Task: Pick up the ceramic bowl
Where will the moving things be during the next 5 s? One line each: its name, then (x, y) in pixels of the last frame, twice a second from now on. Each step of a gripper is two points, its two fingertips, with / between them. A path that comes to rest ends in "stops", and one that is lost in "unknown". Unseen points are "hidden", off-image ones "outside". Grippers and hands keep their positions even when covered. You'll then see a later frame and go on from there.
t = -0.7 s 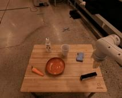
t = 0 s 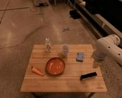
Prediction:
robot's right gripper: (94, 70)/(91, 59) (94, 70)/(91, 59) (94, 70)/(91, 59) (84, 70)/(80, 59) (76, 70)/(72, 60) (72, 72)/(67, 62) (70, 73)/(65, 64) (69, 74)/(64, 65) (69, 75)/(63, 67) (68, 76)/(62, 67) (68, 76)/(62, 68)

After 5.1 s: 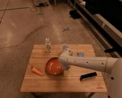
orange ceramic bowl: (55, 66) (55, 66) (55, 66) (55, 66) (56, 65) (57, 63) (58, 63) stops
robot's right gripper: (67, 76)/(62, 68) (67, 76)/(62, 69) (66, 76)/(61, 69) (66, 75)/(61, 69) (64, 74)/(61, 70) (64, 72)/(63, 70) (63, 71)/(62, 69) (63, 70)/(62, 69) stops

